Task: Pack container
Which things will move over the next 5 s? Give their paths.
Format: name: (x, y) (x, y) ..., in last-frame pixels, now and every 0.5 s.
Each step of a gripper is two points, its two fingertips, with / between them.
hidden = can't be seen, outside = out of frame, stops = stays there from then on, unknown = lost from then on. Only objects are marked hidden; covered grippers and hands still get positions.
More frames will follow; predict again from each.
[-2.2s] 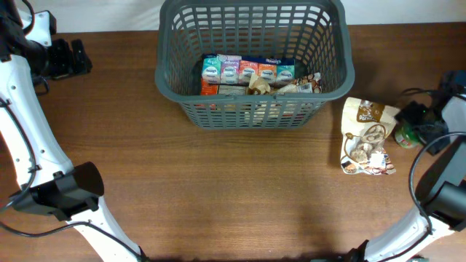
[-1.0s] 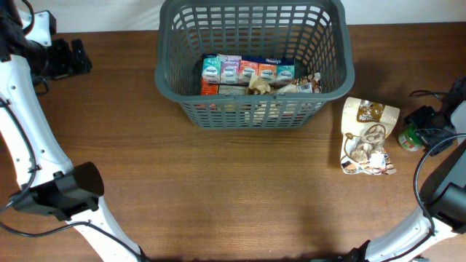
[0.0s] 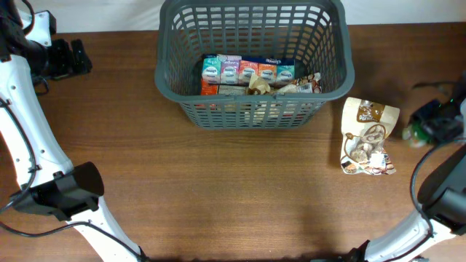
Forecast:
green-lidded jar: (419, 132) hidden (288, 25) (290, 58) stops
beige and brown food pouch: (368, 136) (368, 136) (368, 136) (368, 136) (368, 136) (368, 136) (368, 136) (368, 136) (367, 139) (376, 123) (397, 69)
robot's right gripper: (413, 124)/(426, 139) (370, 11)/(396, 15) (281, 35)/(301, 30) (280, 56)/(300, 53) (285, 45)/(317, 38) (431, 7)/outside (397, 97)/(427, 115) (368, 127)/(397, 138) (359, 139)/(381, 147) (368, 139)/(371, 140) (438, 28)/(442, 29)

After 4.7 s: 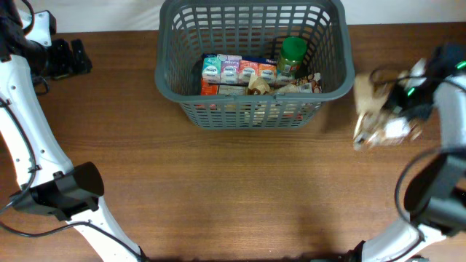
beige and brown food pouch: (383, 111) (406, 41) (296, 31) (257, 53) (233, 68) (221, 75) (223, 78) stops
robot's right gripper: (391, 102)/(394, 104) (414, 9)/(418, 9) (292, 13)/(294, 13) (253, 52)/(255, 51) (240, 70)/(240, 69) (221, 83)/(221, 82) (219, 95)/(234, 70) (291, 2)/outside outside outside (396, 166)/(456, 173)

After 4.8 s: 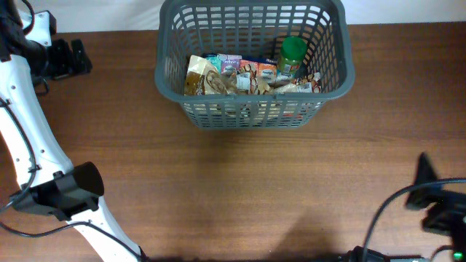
robot's left gripper: (50, 75)/(92, 65) (50, 75)/(92, 65) (50, 75)/(92, 65) (50, 75)/(92, 65) (50, 75)/(92, 65) (51, 75)/(93, 65) (55, 54)/(106, 51) (1, 57)/(78, 58) (84, 113)/(136, 116) (113, 147)/(158, 151) (121, 155)/(163, 159)
robot's right gripper: (426, 153)/outside (380, 167)/(433, 171) (329, 159)/(366, 151) (321, 169)/(358, 157) (319, 171)/(355, 160) stops

